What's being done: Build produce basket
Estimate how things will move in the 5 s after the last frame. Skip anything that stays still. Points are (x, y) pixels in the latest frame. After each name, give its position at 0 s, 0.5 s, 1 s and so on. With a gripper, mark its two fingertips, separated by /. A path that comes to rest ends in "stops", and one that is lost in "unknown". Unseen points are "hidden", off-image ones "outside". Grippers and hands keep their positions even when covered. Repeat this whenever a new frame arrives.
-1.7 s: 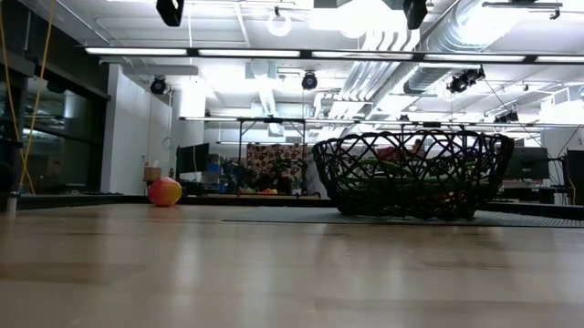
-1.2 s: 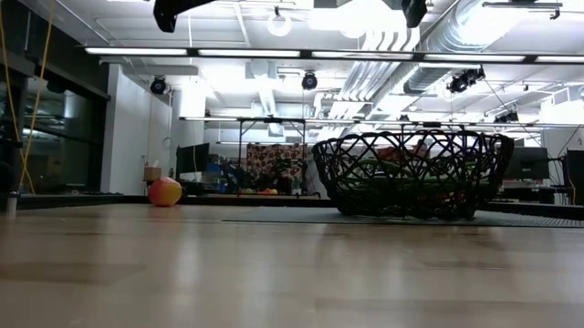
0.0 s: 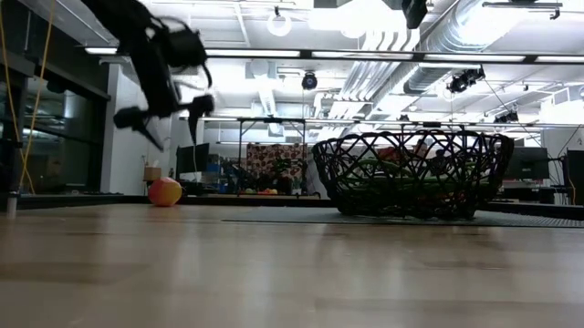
red-yellow mango: (165, 192) (165, 192) (165, 192) (181, 170) (208, 68) hidden hidden (228, 0) (229, 0) (230, 0) (236, 0)
robot's left gripper: (164, 150)/(195, 144) (152, 185)/(184, 183) (149, 195)/(180, 193) (159, 191)/(179, 190) (211, 72)/(223, 61) outside outside outside outside (240, 0)/outside (245, 2)/outside
robot's right gripper: outside outside outside outside outside outside outside outside outside outside/(300, 5) outside

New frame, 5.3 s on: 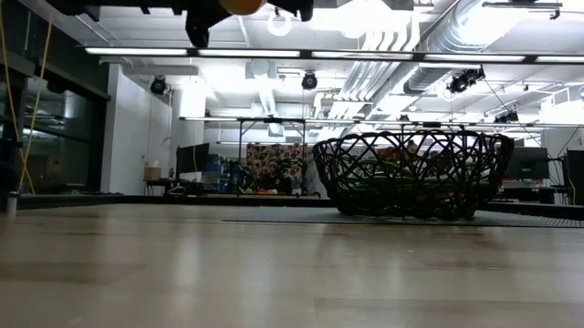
red-yellow mango: (242, 0) (242, 0) (242, 0) (250, 0) (308, 3) (395, 9) (398, 9) (397, 46) (393, 107) (387, 141) (379, 158)
robot's left gripper: (253, 2)/outside outside (254, 1)/outside (252, 13)/outside outside (204, 4)/outside outside outside outside (203, 2)/(203, 2) (203, 4)/(203, 4)
robot's right gripper: outside outside outside outside outside outside/(388, 8) outside/(393, 6) outside/(395, 11) (382, 79)/(394, 93) (360, 150)/(378, 158) (352, 170)/(373, 176)

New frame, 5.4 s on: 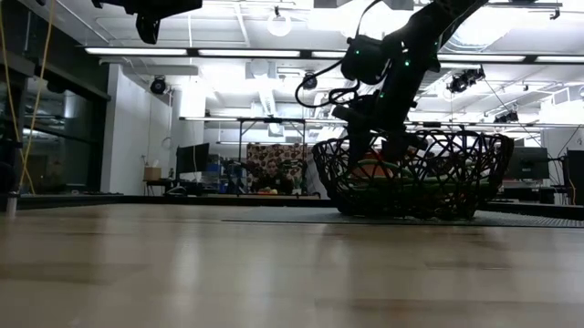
robot's left gripper: (203, 4)/(203, 4) (203, 4)/(203, 4) (203, 4)/(203, 4) (202, 2)/(202, 2) outside outside stops
robot's right gripper: (352, 170)/(373, 177) (350, 169)/(378, 177) (358, 131)/(383, 141) (385, 36)/(391, 72) outside/(374, 3) outside/(374, 5) outside/(401, 42) outside outside outside outside

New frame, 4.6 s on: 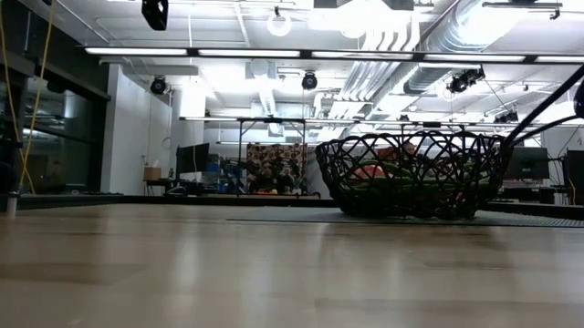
orange-brown fruit: hidden hidden hidden (488, 69) (429, 42) (336, 0) hidden hidden (422, 138) (419, 172) (416, 181)
robot's right gripper: outside outside outside outside (344, 15)/(349, 51) outside outside outside (392, 103)/(407, 114) (398, 170)/(415, 175) (393, 183)/(410, 184)

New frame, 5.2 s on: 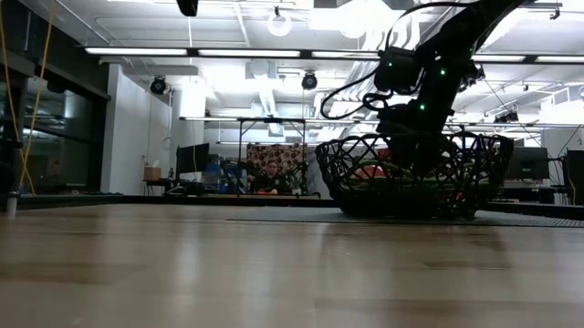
robot's right gripper: (393, 183)/(410, 184) (391, 182)/(412, 184) (397, 167)/(418, 167) (383, 59)/(395, 85) outside/(357, 15) outside/(355, 10) outside/(355, 8) outside/(355, 8) outside/(397, 52) outside outside

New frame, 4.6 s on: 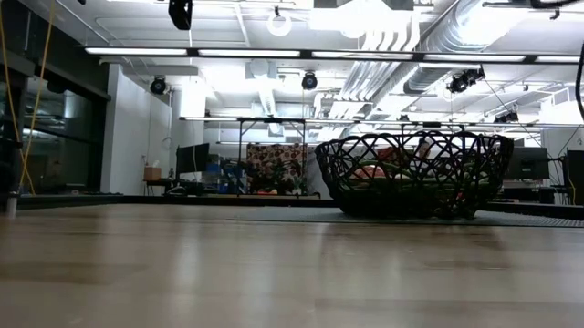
red tomato: hidden hidden hidden hidden hidden (360, 52) (314, 2) hidden hidden (380, 46) (429, 134)
robot's right gripper: outside outside outside outside outside (323, 25)/(331, 72) outside outside outside (365, 22)/(375, 51) (414, 144)/(433, 151)

